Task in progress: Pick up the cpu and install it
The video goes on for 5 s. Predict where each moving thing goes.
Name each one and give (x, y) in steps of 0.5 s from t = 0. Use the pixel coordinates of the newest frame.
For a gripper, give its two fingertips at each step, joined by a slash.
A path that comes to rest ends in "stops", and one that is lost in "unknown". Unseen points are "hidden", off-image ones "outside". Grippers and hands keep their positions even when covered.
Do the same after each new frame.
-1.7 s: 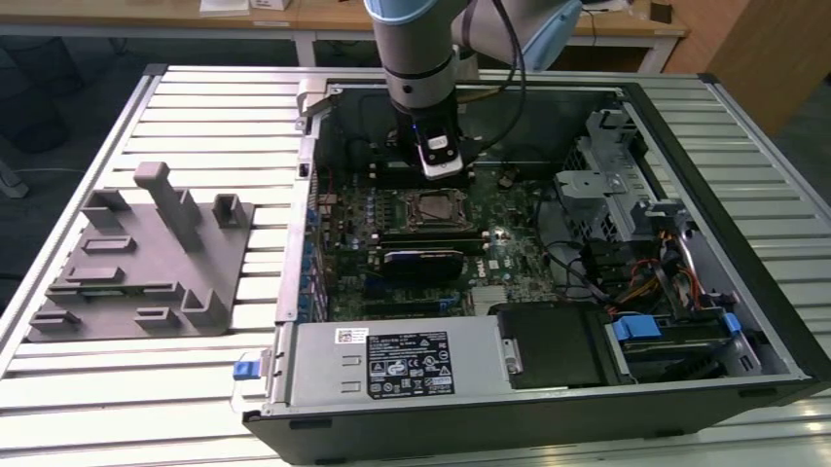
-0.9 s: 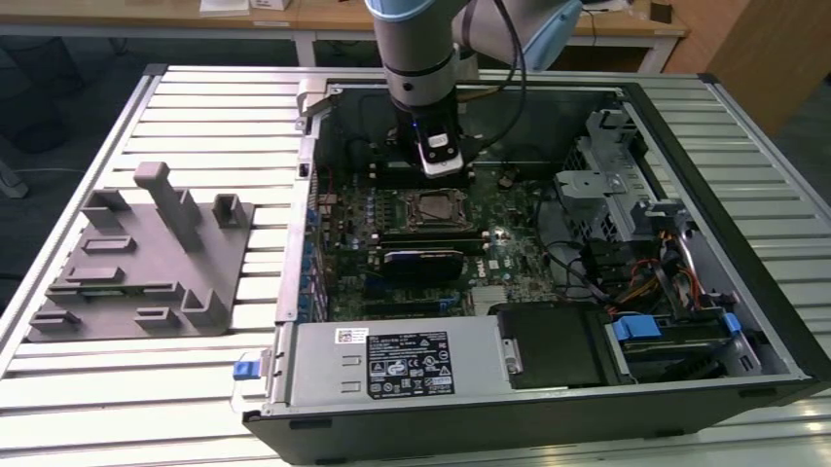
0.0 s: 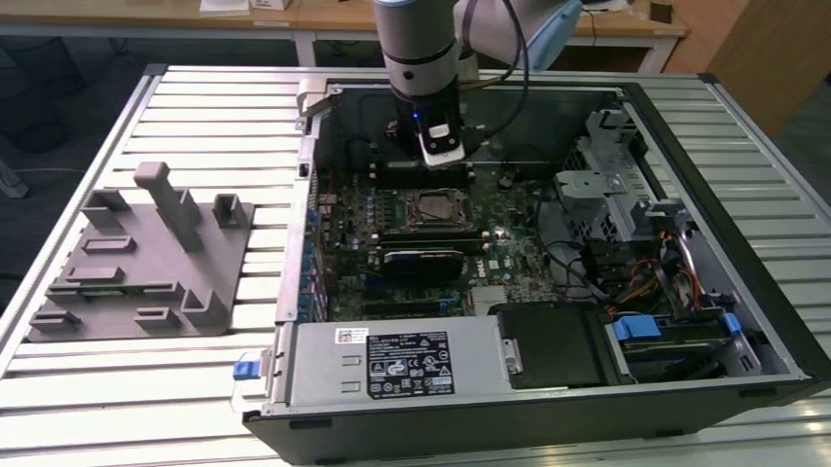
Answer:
gripper: (438, 176)/(438, 176) (438, 177)/(438, 177) (437, 182)/(437, 182) (438, 187)/(437, 187) (438, 195)/(438, 195) (437, 198)/(437, 198) stops

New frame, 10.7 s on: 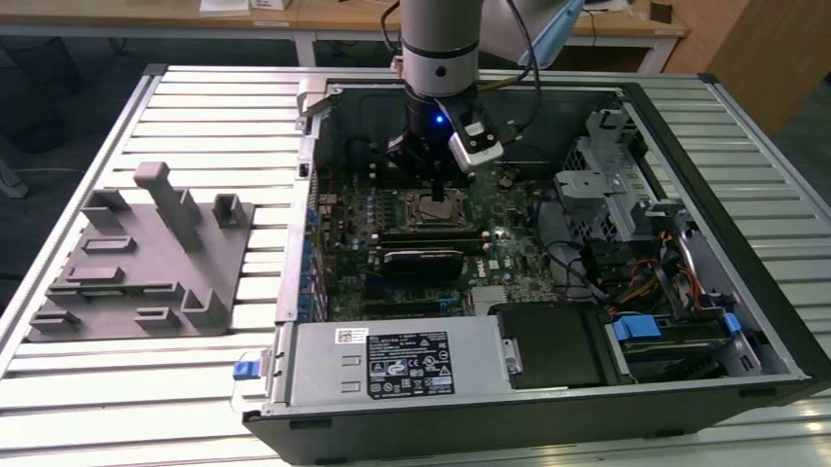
gripper: (437, 197)/(436, 197) (437, 193)/(437, 193) (438, 188)/(438, 188) (438, 189)/(438, 189) (439, 193)/(438, 193) (439, 198)/(439, 198) (440, 203)/(439, 203) (438, 207)/(438, 207) (438, 212)/(438, 211) (438, 216)/(437, 215) (434, 217)/(433, 217)

